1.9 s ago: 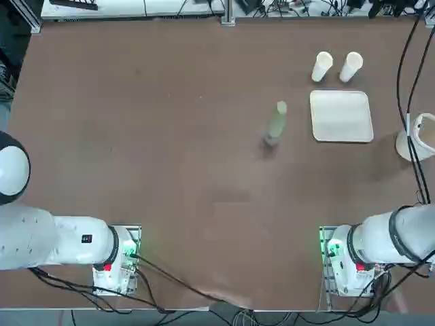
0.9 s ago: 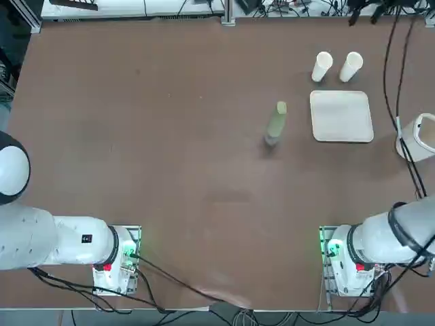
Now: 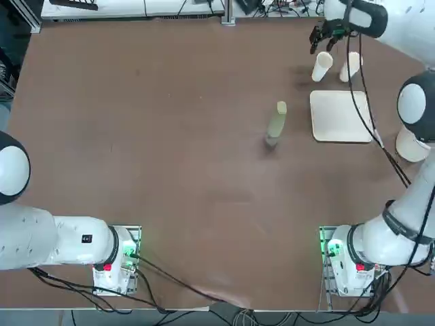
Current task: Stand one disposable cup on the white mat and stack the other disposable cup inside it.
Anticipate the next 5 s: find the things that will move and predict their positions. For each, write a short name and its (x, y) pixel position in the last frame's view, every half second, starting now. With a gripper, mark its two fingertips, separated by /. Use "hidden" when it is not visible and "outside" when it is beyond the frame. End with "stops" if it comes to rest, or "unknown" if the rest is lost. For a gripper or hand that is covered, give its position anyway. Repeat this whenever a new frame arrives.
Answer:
white disposable cup: (322, 66) (322, 66) (322, 67) (326, 67) (339, 70) (349, 85) (344, 102) (341, 102) stops
right gripper: (312, 54)/(328, 51) (310, 65)/(323, 62) (313, 67)/(321, 65) (319, 65)/(325, 62) (332, 67)/(338, 64) (343, 82)/(348, 79) (339, 98)/(346, 96) (339, 96)/(351, 93) (340, 78)/(358, 75) (343, 58)/(360, 54) (339, 60)/(354, 55)

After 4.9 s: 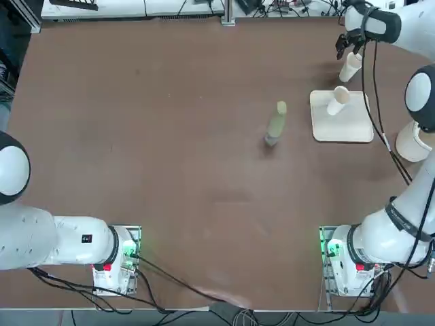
white disposable cup: (351, 67) (351, 67) (351, 67) (355, 59) (364, 51) (359, 67) (353, 83) (350, 89) (346, 92) (342, 95) (340, 97)
right gripper: (338, 59)/(355, 54) (341, 62)/(353, 57) (343, 64)/(350, 60) (348, 58)/(354, 54) (358, 46)/(364, 42) (352, 61)/(360, 56) (347, 77)/(354, 72) (344, 84)/(351, 79) (349, 61)/(362, 56) (354, 38)/(373, 33) (366, 20)/(389, 15)

